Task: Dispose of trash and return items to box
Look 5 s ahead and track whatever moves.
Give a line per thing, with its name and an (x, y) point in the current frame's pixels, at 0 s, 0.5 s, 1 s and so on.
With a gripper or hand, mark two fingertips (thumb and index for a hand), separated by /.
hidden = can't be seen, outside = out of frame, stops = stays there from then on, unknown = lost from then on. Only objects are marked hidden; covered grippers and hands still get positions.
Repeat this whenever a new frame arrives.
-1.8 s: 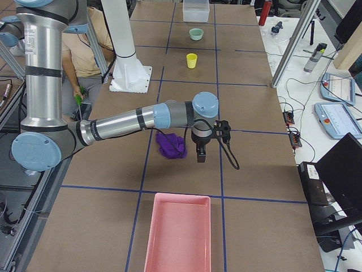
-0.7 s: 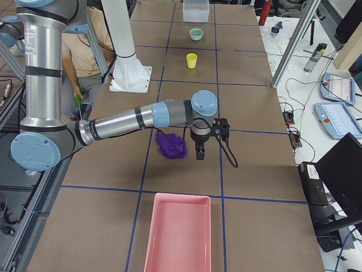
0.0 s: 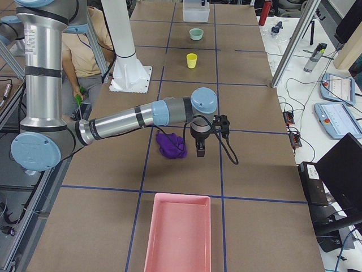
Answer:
yellow cup: (192, 61) (192, 61) (192, 61) (192, 61) (192, 61) (192, 61) (192, 61) (196, 51) (201, 38) (207, 25) (208, 7)
hand on the left: (82, 97)/(79, 101) (82, 97)/(79, 101) (82, 97)/(79, 101) (82, 97)/(79, 101) (82, 97)/(78, 101) (78, 97)/(75, 101) (75, 97)/(72, 100) (76, 99)/(72, 102) (78, 101)/(74, 104) (80, 103)/(76, 106) (80, 104)/(76, 106)
hand on the right: outside outside outside outside (77, 49)/(73, 49) (78, 72)/(76, 74) (79, 95)/(78, 98) (81, 103)/(80, 106) (82, 105)/(82, 109) (83, 107)/(84, 111) (83, 108)/(85, 112)
robot's left gripper: (207, 0)/(202, 4) (209, 5)/(205, 10) (202, 28)/(198, 32) (196, 42)/(194, 47) (196, 45)/(194, 51) (194, 49)/(192, 55) (192, 53)/(190, 58) (189, 58)/(189, 60) (192, 54)/(192, 54) (207, 24)/(207, 24) (209, 3)/(209, 3)
robot's right gripper: (198, 136)/(199, 154) (198, 135)/(200, 154) (198, 136)/(199, 154) (197, 136)/(198, 154) (196, 135)/(197, 153) (196, 135)/(197, 154) (196, 135)/(197, 154) (196, 135)/(197, 153) (196, 132)/(197, 150) (196, 123)/(196, 141) (194, 119)/(194, 136)

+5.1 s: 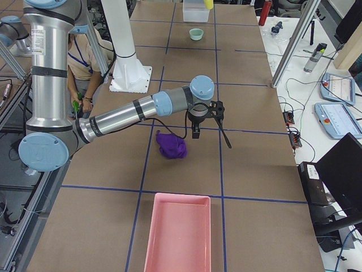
yellow cup: (209, 2) (203, 3) (197, 3) (192, 4) (191, 7) stops
robot's left gripper: outside outside (194, 0)/(194, 0) (191, 5)/(191, 5) (191, 8)/(190, 8) (192, 8)/(190, 9) (199, 1)/(193, 4) outside outside stops
robot's right gripper: (194, 119)/(194, 136) (193, 119)/(194, 136) (192, 119)/(193, 136) (192, 119)/(192, 136) (192, 119)/(192, 135) (192, 119)/(192, 136) (192, 119)/(192, 135) (190, 115)/(191, 130) (182, 126)/(182, 140) (179, 142)/(179, 154) (178, 149)/(178, 157)

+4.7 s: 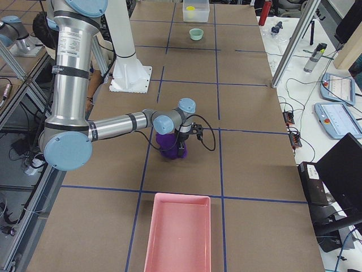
purple cloth: (171, 145) (177, 142) (183, 138) (189, 150) (189, 179) (184, 215) (180, 240) stops
robot's left gripper: outside outside outside outside outside outside (202, 5)/(201, 9) (197, 16)/(197, 20) (195, 24)/(194, 28) (194, 27)/(193, 31) (194, 29)/(194, 32)
robot's right gripper: (178, 145)/(179, 157) (178, 150)/(178, 153) (182, 137)/(182, 138) (191, 134)/(191, 135) (190, 184)/(190, 185) (184, 220)/(185, 221) (185, 213)/(187, 230) (190, 171)/(190, 193) (187, 159)/(186, 180) (187, 158)/(187, 178) (186, 156)/(187, 176)

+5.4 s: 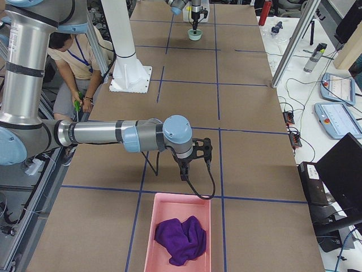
mint green bowl: (195, 35) (195, 27) (195, 19) (194, 11) (194, 2) (194, 2) (195, 5) stops
robot's left gripper: (194, 32)/(194, 32) (194, 29)/(194, 30) (199, 9)/(199, 9) outside outside outside outside outside outside outside outside
robot's right gripper: (186, 156)/(186, 176) (186, 155)/(187, 175) (186, 154)/(187, 174) (187, 154)/(187, 174) (187, 153)/(188, 173) (186, 150)/(188, 170) (186, 150)/(187, 170) (186, 150)/(187, 170) (187, 147)/(189, 167) (192, 147)/(194, 166) (191, 150)/(192, 169)

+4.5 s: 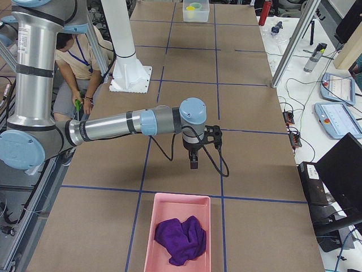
hand on the right: (84, 109)/(85, 113) (84, 110)/(85, 114) (83, 110)/(84, 114) (83, 109)/(84, 113) (82, 109)/(83, 112) (82, 108)/(82, 112) (82, 108)/(82, 112) (81, 107)/(81, 111) (78, 101)/(77, 105) (75, 95)/(73, 100) (63, 62)/(59, 64)
robot's right gripper: (192, 148)/(194, 166) (191, 150)/(192, 169) (190, 151)/(191, 169) (189, 151)/(190, 170) (188, 152)/(189, 171) (188, 152)/(188, 171) (184, 158)/(184, 177) (183, 160)/(183, 179) (179, 162)/(178, 181) stops

